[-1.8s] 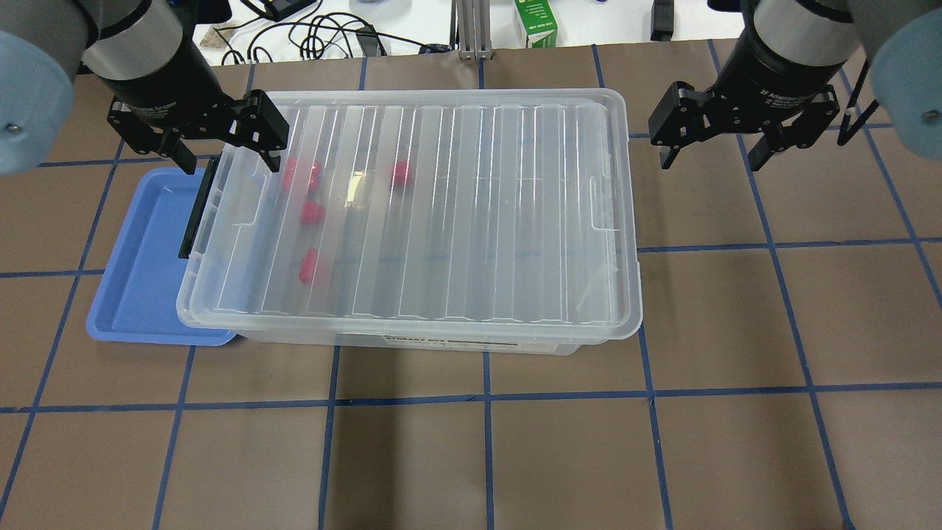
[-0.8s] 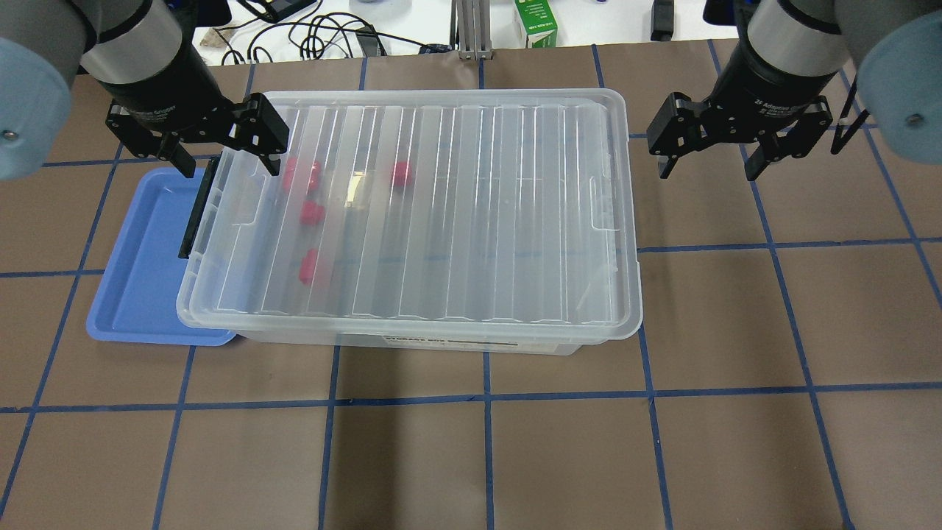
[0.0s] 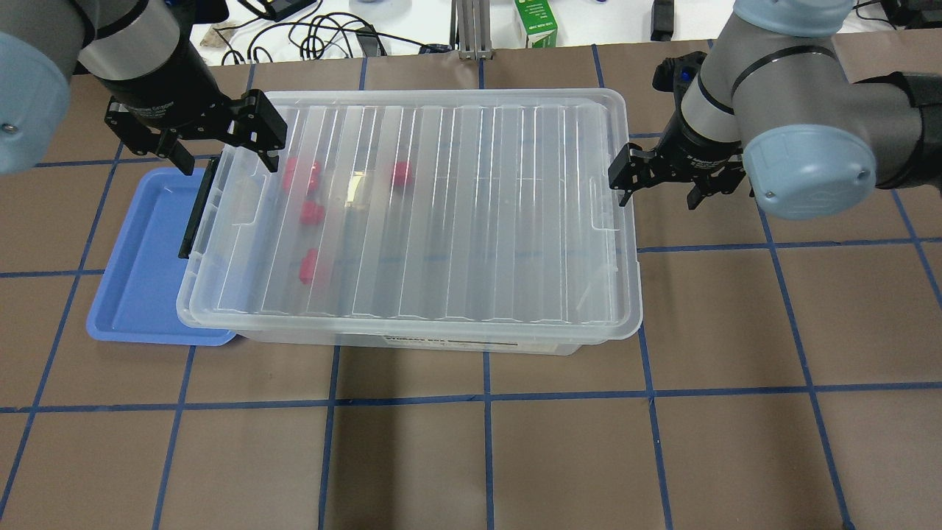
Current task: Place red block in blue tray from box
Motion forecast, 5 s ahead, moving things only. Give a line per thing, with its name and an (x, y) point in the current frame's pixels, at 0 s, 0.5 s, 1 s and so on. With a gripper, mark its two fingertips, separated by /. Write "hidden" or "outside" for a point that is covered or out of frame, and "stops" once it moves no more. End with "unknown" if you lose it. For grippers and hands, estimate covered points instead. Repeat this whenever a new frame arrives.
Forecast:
clear plastic box lid: (418, 211) (421, 211) (427, 210) (454, 208) (487, 208) (508, 208) (533, 210) (559, 212) (568, 212) (574, 212) (578, 212)
robot's left gripper: (195, 169)/(272, 165) (195, 169)/(273, 165) (195, 166)/(272, 162) (203, 172)/(280, 168) (209, 173)/(285, 168) (219, 178)/(293, 171) (226, 177)/(298, 171) (229, 175)/(301, 170) (229, 175)/(301, 170) (230, 176)/(301, 171) (234, 184)/(304, 183)
robot's right gripper: (629, 199)/(693, 203) (623, 201)/(684, 204) (628, 200)/(690, 201) (652, 199)/(713, 195) (684, 189)/(746, 182) (716, 182)/(778, 172) (736, 184)/(797, 172) (753, 188)/(813, 174) (771, 188)/(831, 173) (774, 188)/(835, 172) (779, 180)/(841, 164)

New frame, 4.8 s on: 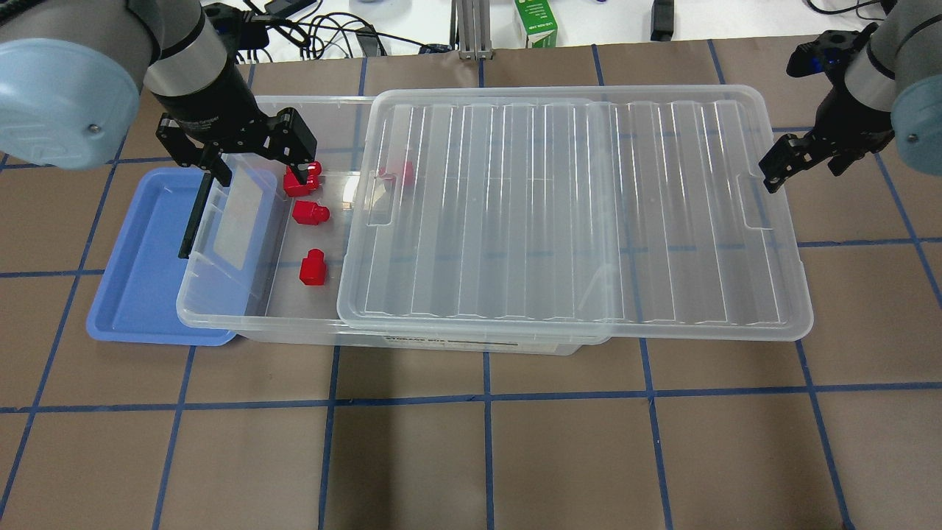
robot's left gripper: (232, 181)/(302, 178) (241, 191)/(307, 191) (251, 205)/(313, 206) (258, 213)/(318, 215) (261, 223)/(319, 225) (268, 230)/(324, 232) (276, 245)/(330, 247) (282, 258)/(334, 259) (286, 270)/(336, 270) (292, 272)/(336, 272) (305, 269)/(324, 269)
robot's right gripper: (776, 184)/(837, 168) (799, 156)/(870, 144) (803, 142)/(881, 138) (795, 147)/(872, 143) (797, 148)/(876, 143) (794, 144)/(874, 140) (787, 142)/(868, 138) stops

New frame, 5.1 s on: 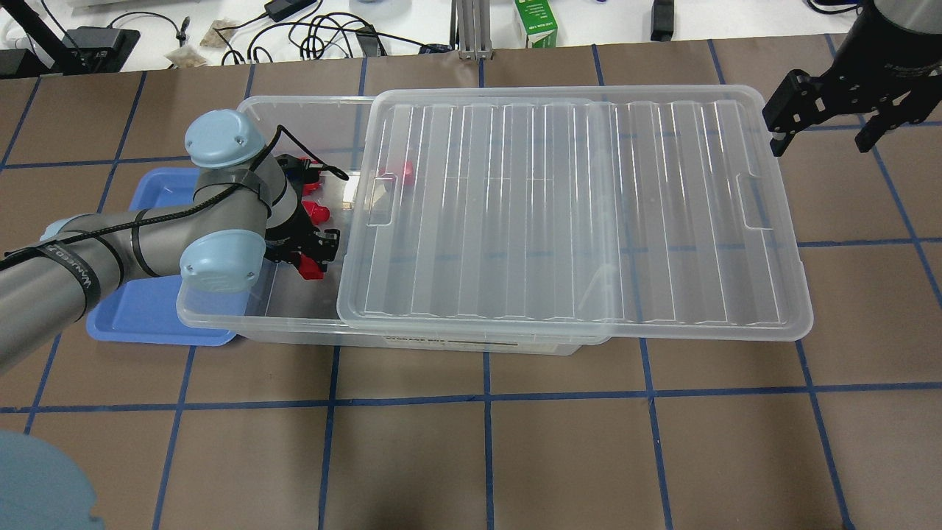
clear plastic box lid: (578, 212) (578, 212) (578, 212) (578, 212) (578, 212) (568, 211) (549, 210) (520, 209) (491, 209) (465, 209) (440, 210)
red block: (309, 264) (285, 224) (231, 188) (153, 190) (156, 218) (174, 232) (184, 236) stops
robot's left gripper: (304, 265)/(323, 264) (268, 208)/(291, 206) (177, 174)/(200, 175) (126, 193)/(146, 195) (156, 220)/(173, 222) (168, 235)/(185, 237) (138, 221)/(184, 224) (115, 166)/(170, 171) (148, 138)/(215, 141) (194, 150)/(269, 155) (198, 165)/(273, 168)
robot's right gripper: (783, 147)/(864, 143) (786, 144)/(868, 140) (779, 141)/(863, 138) (770, 159)/(853, 156) (822, 184)/(903, 180) (811, 201)/(884, 198) (780, 196)/(850, 191) (734, 188)/(802, 179) (695, 188)/(761, 178) (667, 192)/(732, 182) (648, 195)/(713, 186)

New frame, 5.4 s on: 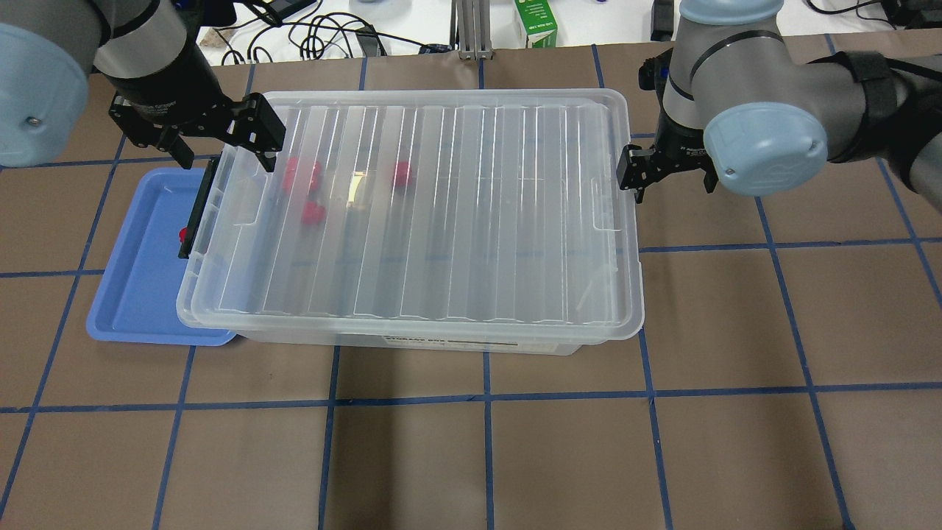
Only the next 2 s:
robot's right gripper: (645, 192)/(711, 182) (650, 156)/(721, 148) (661, 133)/(743, 129) (663, 150)/(748, 148) (666, 148)/(750, 147)

